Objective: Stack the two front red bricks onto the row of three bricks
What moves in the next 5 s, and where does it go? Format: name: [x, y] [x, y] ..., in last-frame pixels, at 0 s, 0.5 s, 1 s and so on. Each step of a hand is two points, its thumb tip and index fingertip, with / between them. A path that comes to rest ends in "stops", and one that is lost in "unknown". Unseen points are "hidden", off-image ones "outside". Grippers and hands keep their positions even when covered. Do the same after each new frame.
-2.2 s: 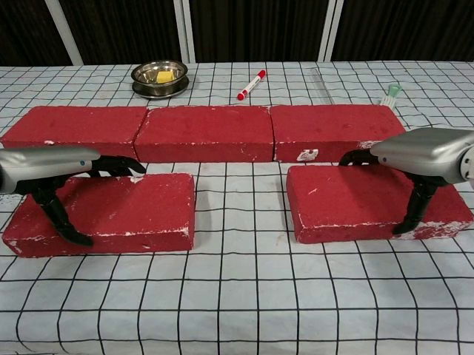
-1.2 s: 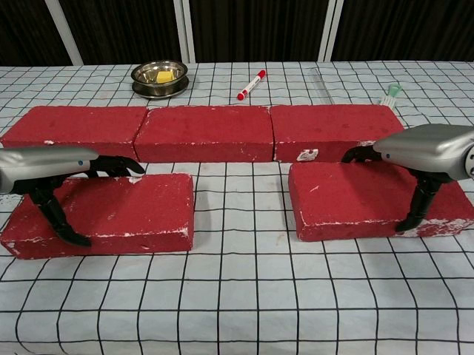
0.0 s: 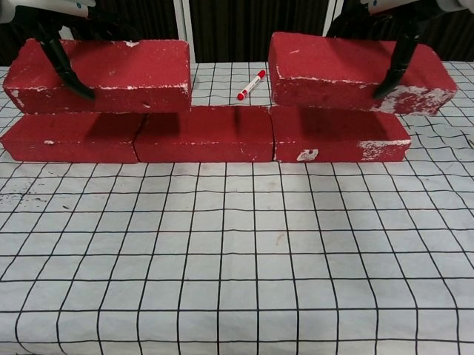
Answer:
red brick: [100, 77] [95, 66] [112, 88] [124, 102] [139, 103] [144, 106] [142, 107] stops
red brick with white scuffs: [360, 74] [313, 101] [304, 104] [295, 109] [294, 105] [291, 105] [289, 107] stops
left robot hand: [93, 97]/[138, 40] [90, 86]/[129, 31] [104, 106]/[142, 55] [115, 118]/[155, 68] [128, 119]/[170, 71] [135, 121]/[177, 74] [134, 122]/[176, 75] [134, 122]/[176, 75] [135, 123]/[176, 77] stops
right robot hand: [375, 96]/[327, 37] [323, 119]/[288, 70] [314, 123]/[281, 75] [305, 126]/[271, 81] [304, 123]/[269, 76] stops

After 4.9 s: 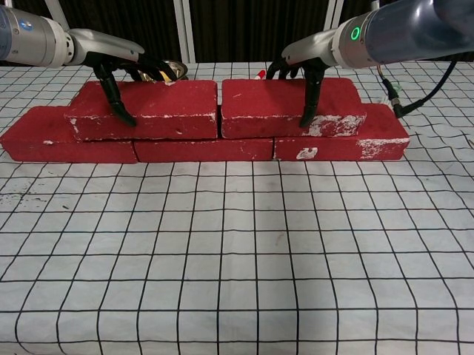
left robot hand: [135, 124]/[176, 79] [134, 125]/[175, 80] [133, 126]/[175, 81] [131, 127]/[171, 83] [133, 124]/[173, 80] [135, 125]/[175, 81] [134, 126]/[178, 83] [133, 127]/[177, 84] [130, 127]/[174, 84] [127, 126]/[170, 83] [125, 125]/[166, 81]
right robot hand: [301, 126]/[267, 78] [300, 122]/[267, 75] [300, 117]/[267, 68] [309, 112]/[275, 58] [316, 97]/[287, 40] [324, 95]/[295, 38] [325, 96]/[297, 38] [328, 97]/[299, 40] [330, 98]/[302, 41] [333, 98]/[304, 42] [335, 99]/[306, 43]

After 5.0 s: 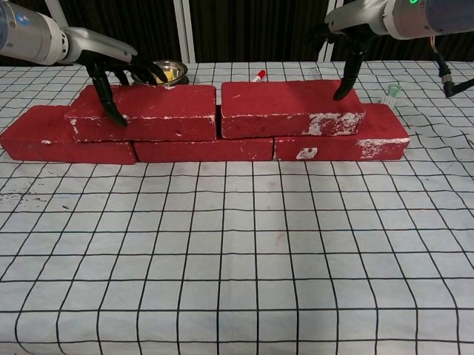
left robot hand: [125, 125]/[166, 81] [123, 123]/[167, 77] [104, 104]/[151, 55] [28, 101]/[78, 54] [0, 148]/[56, 95] [16, 156]/[71, 106] [21, 158]/[76, 106] [24, 159]/[79, 107] [25, 160]/[80, 107] [16, 151]/[73, 99] outside
right robot hand: [335, 99]/[306, 43] [338, 99]/[308, 44] [343, 94]/[315, 38] [358, 87]/[329, 29] [365, 87]/[337, 28] [369, 87]/[342, 27] [372, 87]/[346, 27] [376, 86]/[350, 27] [380, 85]/[355, 26] [388, 81]/[365, 20] outside

